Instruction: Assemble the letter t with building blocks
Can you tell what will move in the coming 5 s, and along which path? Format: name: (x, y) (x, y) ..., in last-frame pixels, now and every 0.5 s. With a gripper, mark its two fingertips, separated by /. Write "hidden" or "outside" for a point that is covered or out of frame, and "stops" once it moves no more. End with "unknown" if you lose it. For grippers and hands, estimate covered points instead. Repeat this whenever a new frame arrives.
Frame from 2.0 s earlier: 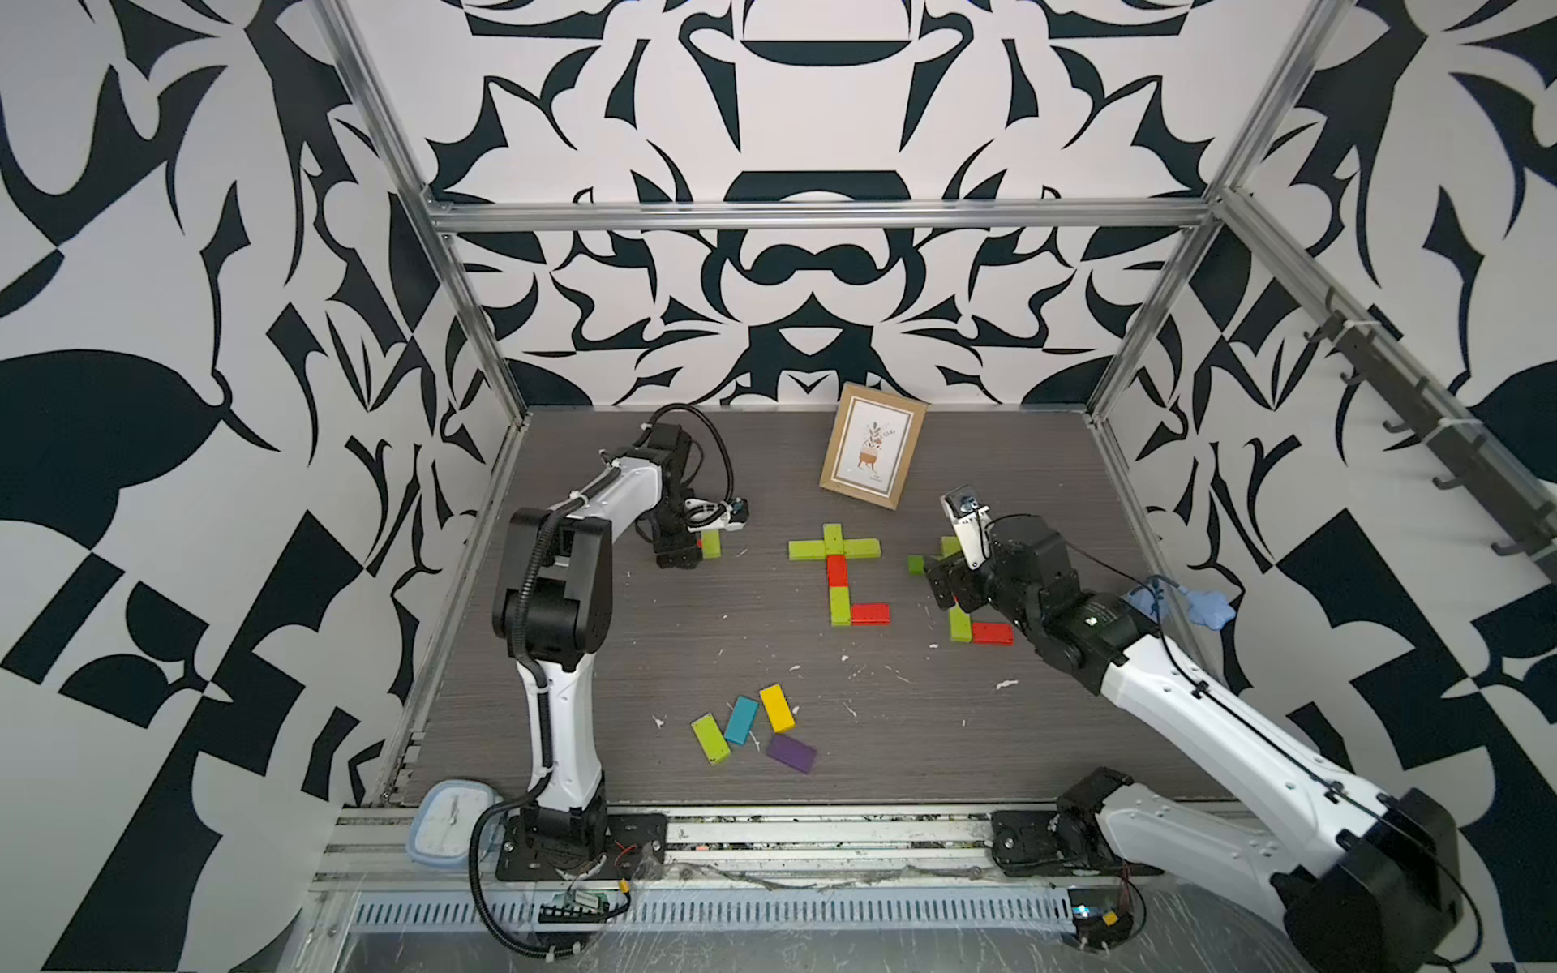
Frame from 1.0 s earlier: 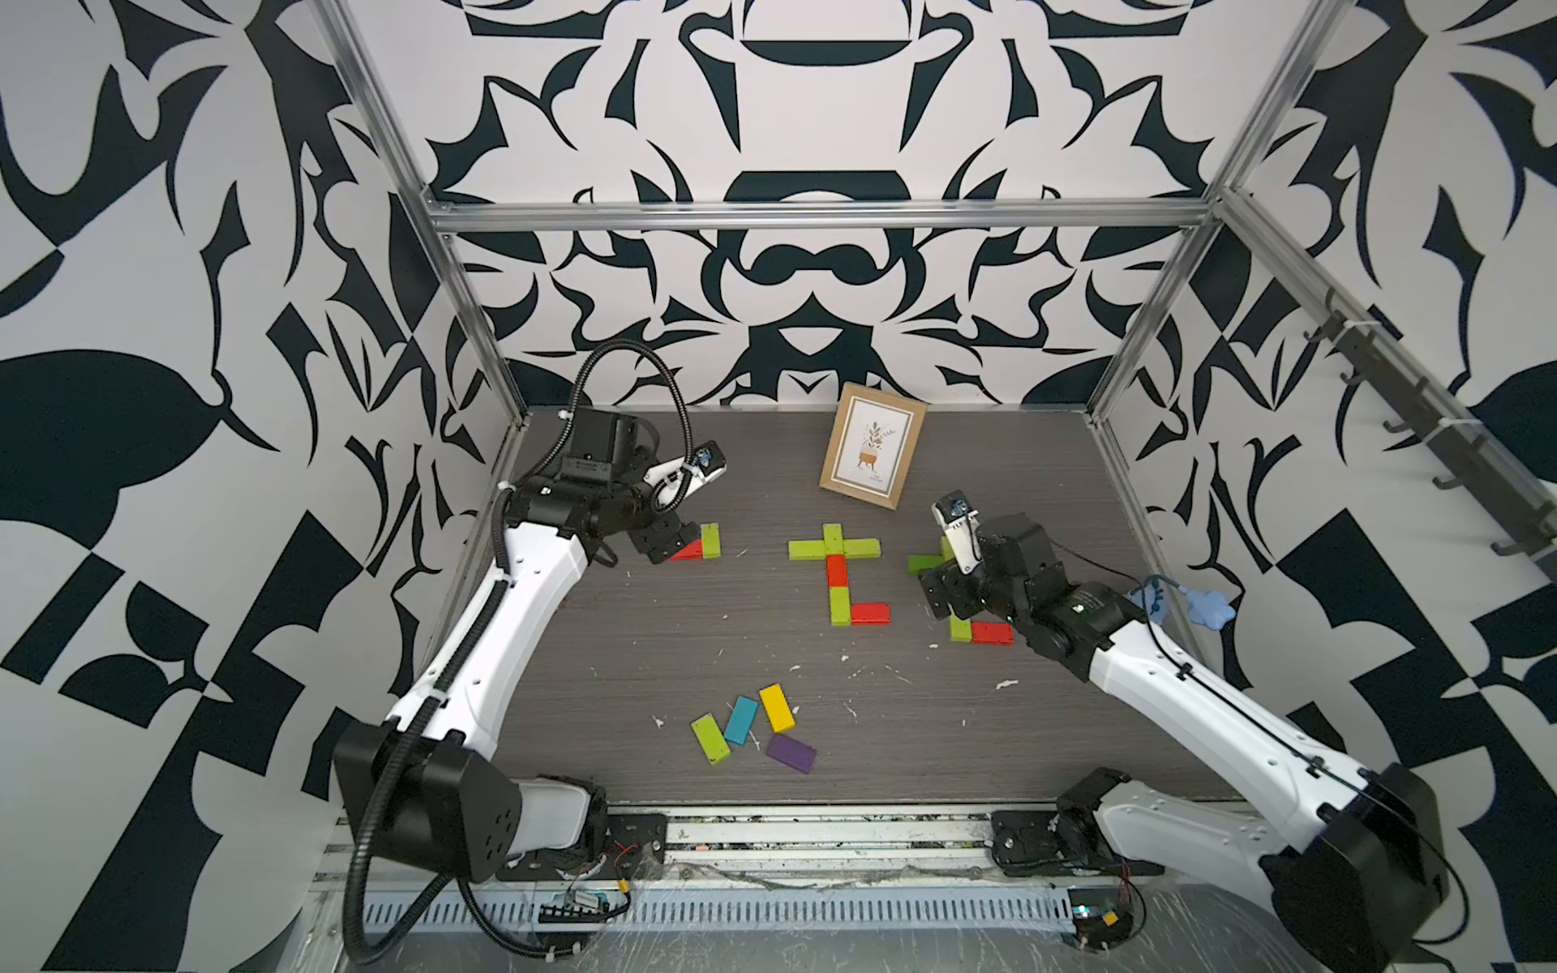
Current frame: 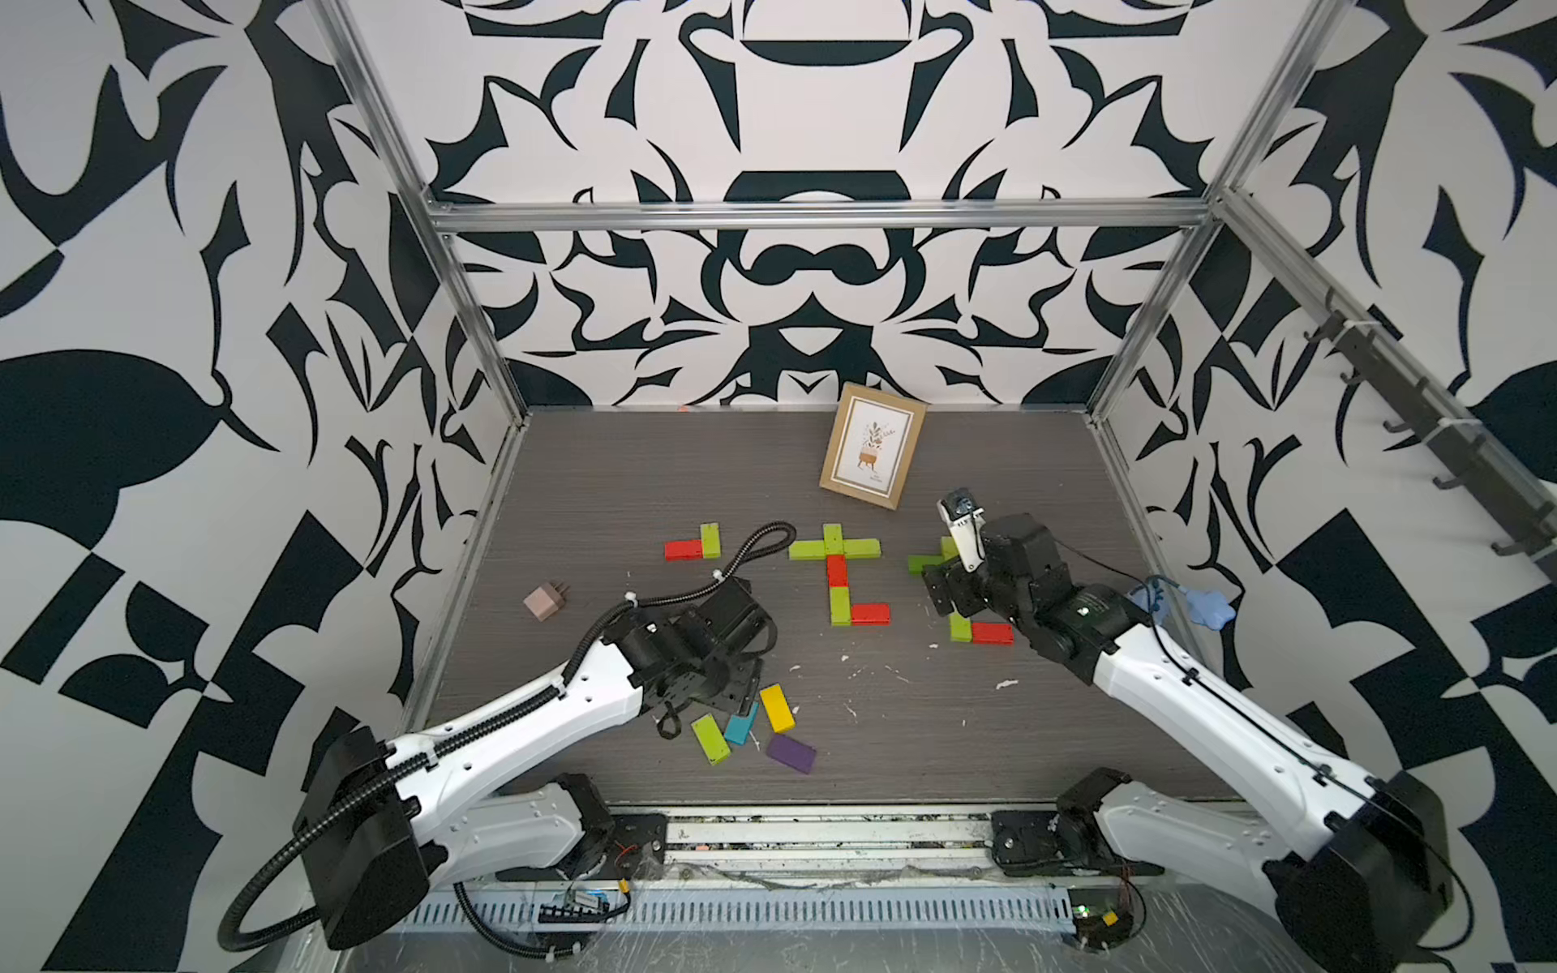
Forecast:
robot's left gripper: (703, 668)/(751, 686) (723, 702)/(762, 714) (726, 717)/(760, 729) (727, 719)/(756, 729) (732, 718)/(753, 726) (746, 687)/(767, 696) (721, 584)/(742, 593) (723, 530)/(741, 544) (736, 506)/(746, 524) (736, 514)/(739, 533) (732, 534)/(733, 552)

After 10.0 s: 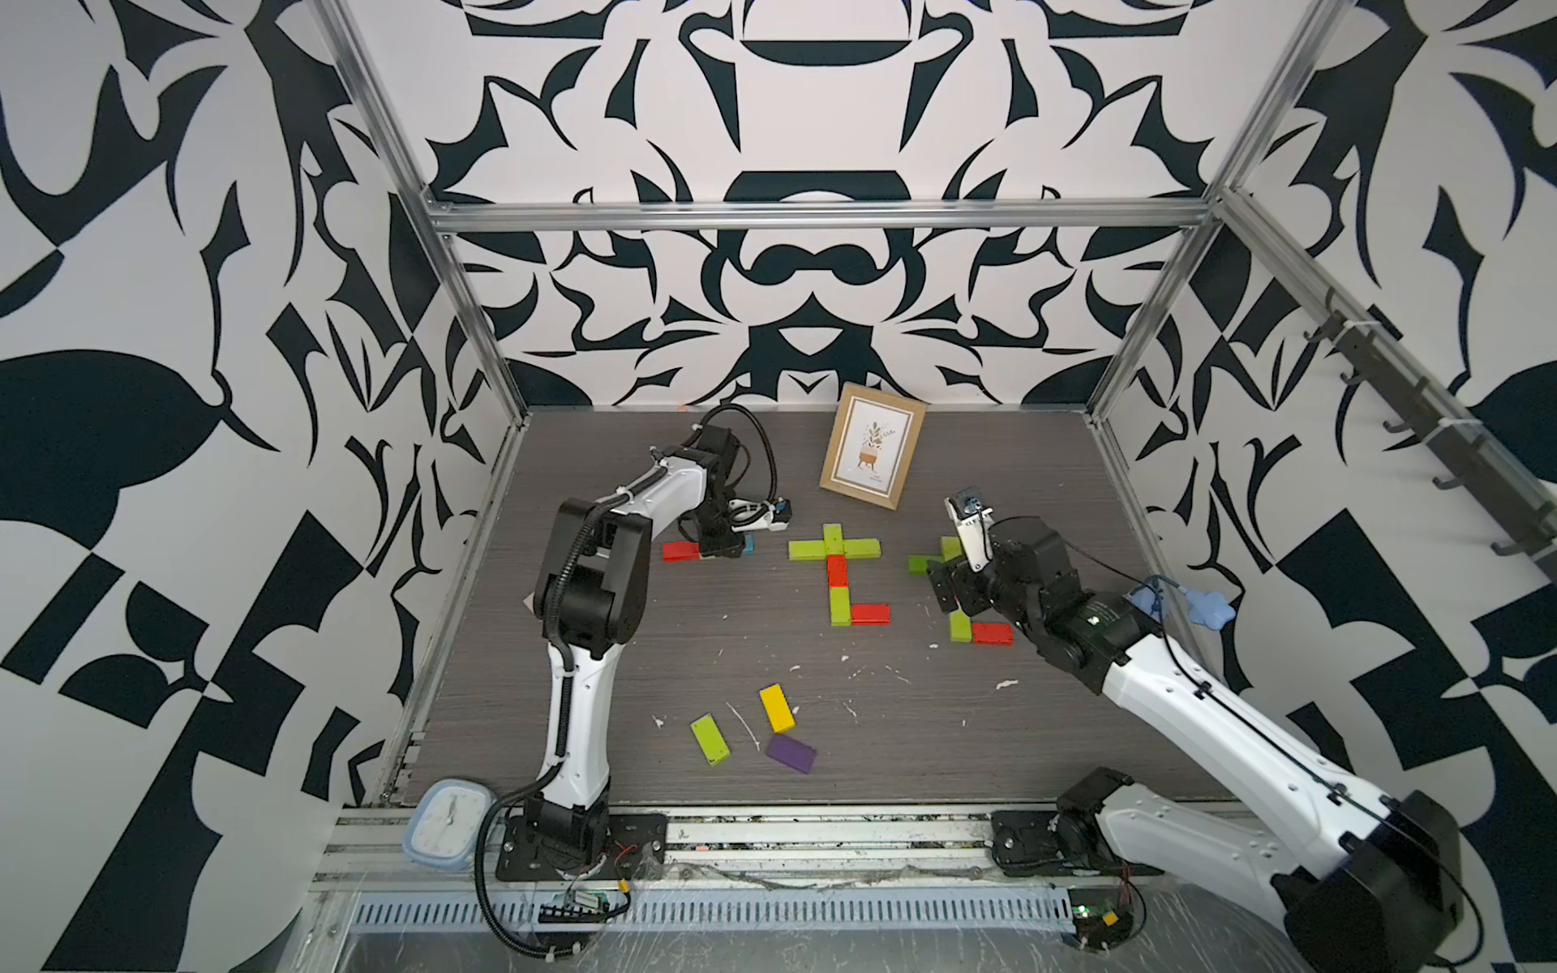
lime green block: (710, 737) (710, 737) (710, 737) (710, 737) (710, 737) (710, 737) (710, 737) (711, 737) (712, 691) (710, 604) (704, 585)
robot's left gripper: (733, 538)/(735, 556) (732, 534)/(735, 565) (732, 520)/(741, 560) (723, 454)/(749, 500) (667, 479)/(722, 494) (673, 664)/(724, 652) (673, 740)/(719, 718) (694, 752)/(729, 737) (713, 702)/(734, 698) (705, 604)/(725, 602) (698, 586)/(718, 585)

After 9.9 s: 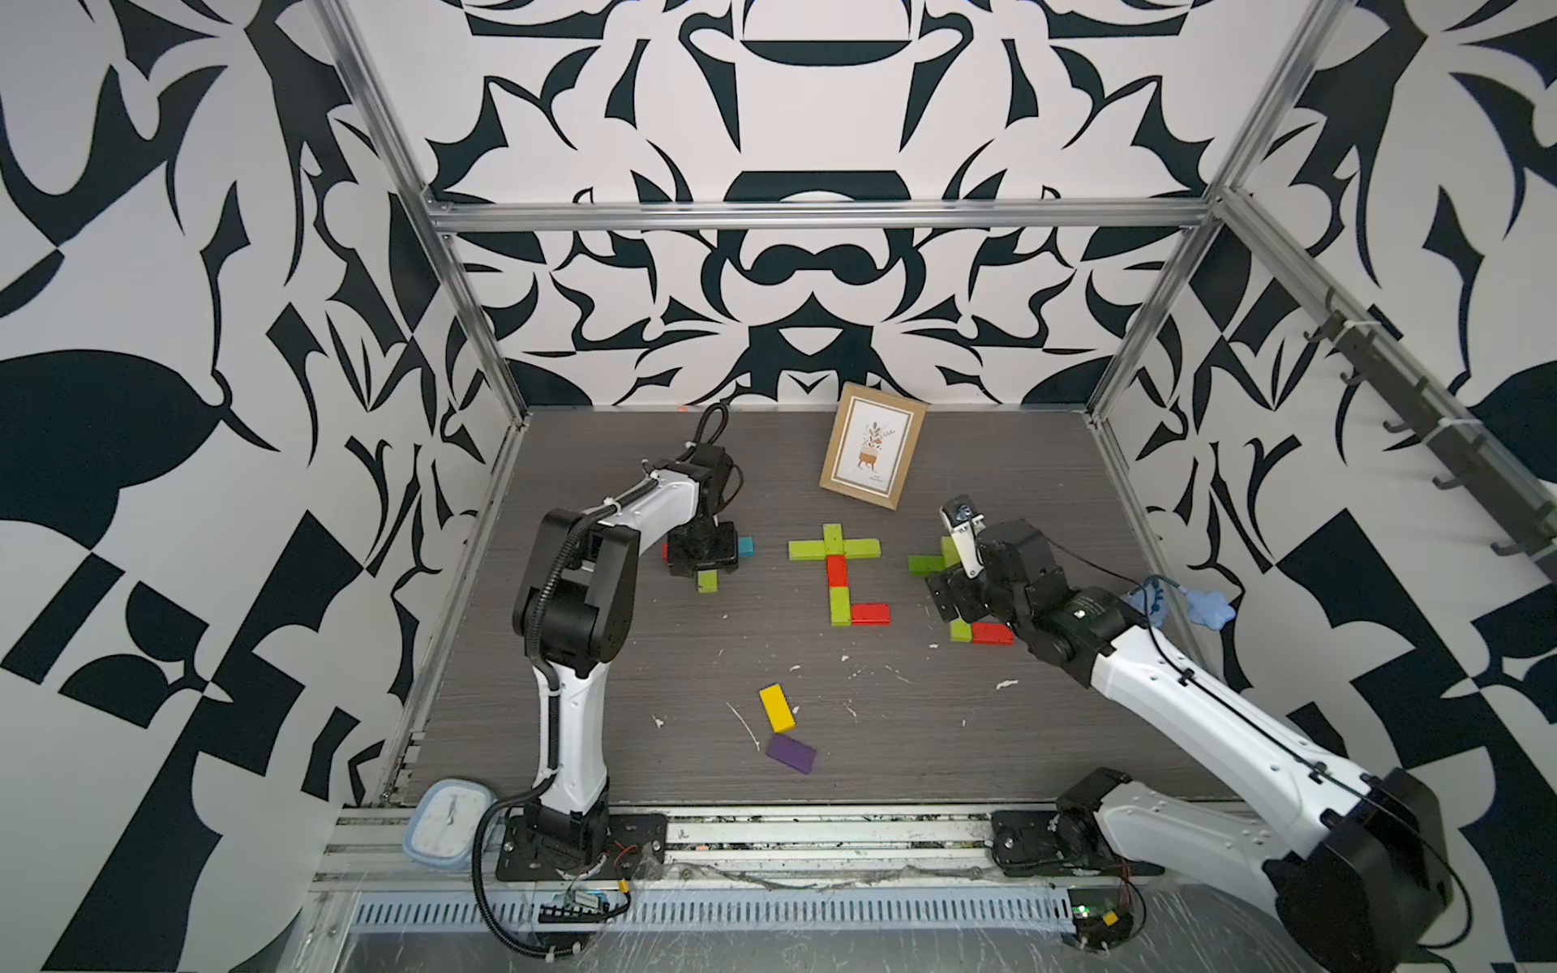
robot's left gripper: (695, 572)/(731, 569) (697, 572)/(731, 569) (699, 572)/(731, 569) (699, 572)/(729, 568) (699, 572)/(728, 568) (698, 572)/(730, 567) (688, 556)/(731, 550) (727, 623)/(773, 621) (751, 698)/(793, 694) (763, 714)/(804, 709) (765, 717)/(789, 714)

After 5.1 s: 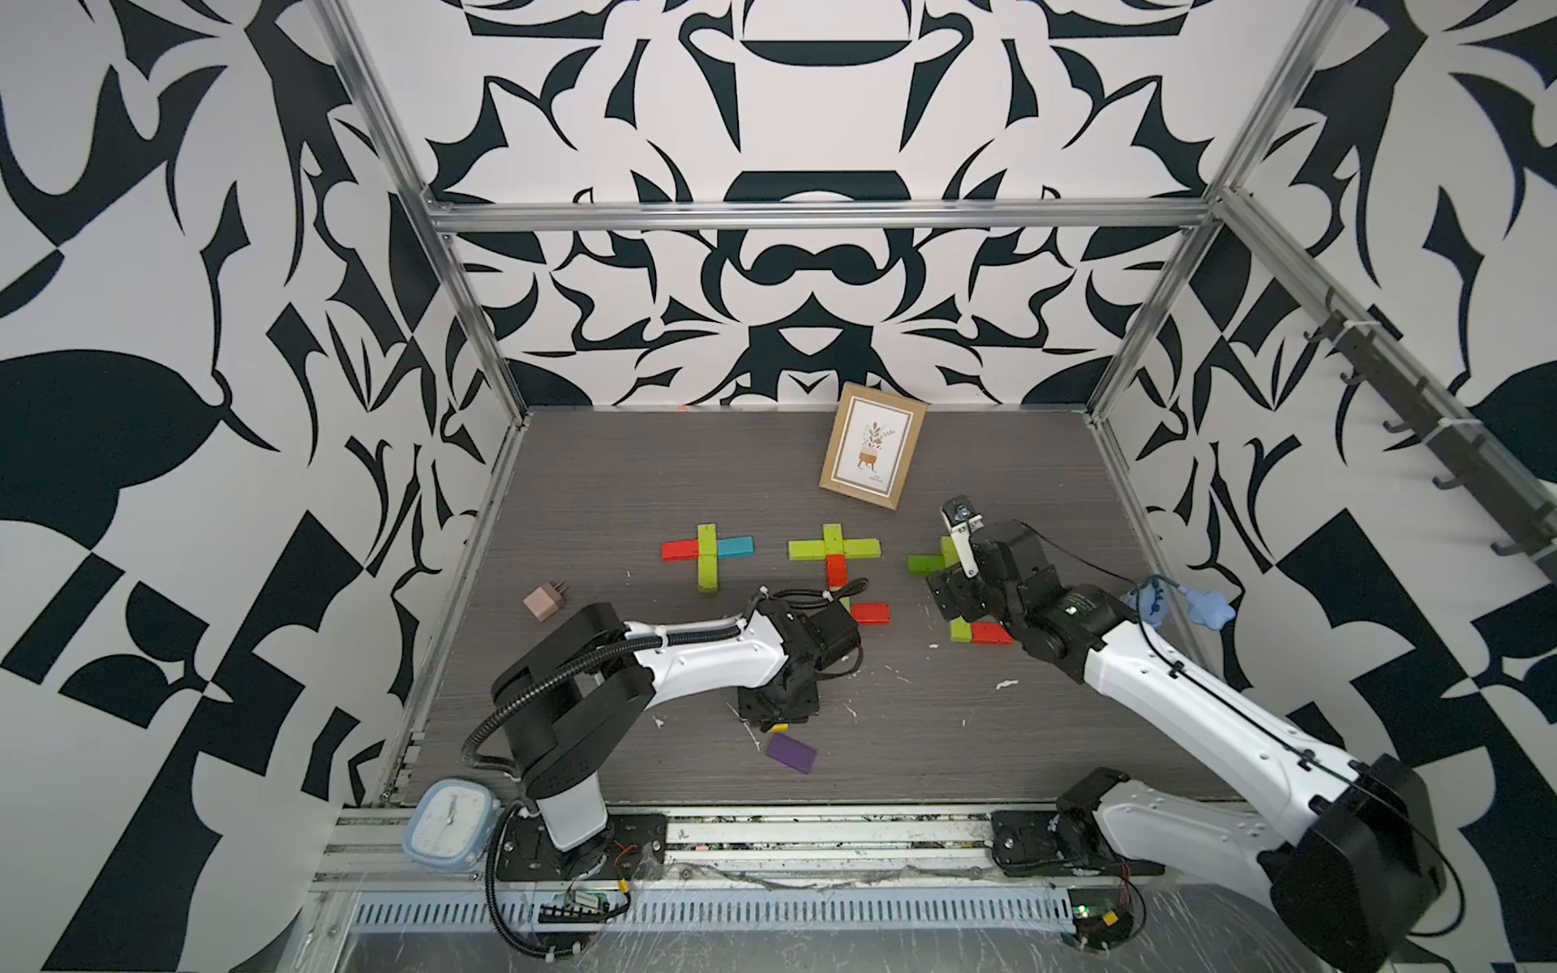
yellow block: (776, 708) (743, 671) (712, 632) (708, 617) (708, 616) (708, 614) (708, 611) (708, 611) (708, 611) (708, 611) hidden
robot's left gripper: (765, 714)/(787, 713) (731, 669)/(752, 669) (702, 631)/(723, 630) (701, 621)/(721, 620) (698, 619)/(718, 618) (698, 615)/(718, 614) (697, 613)/(718, 612) (695, 612)/(725, 610) (687, 608)/(730, 606) (692, 584)/(737, 590) (765, 640)/(784, 686)

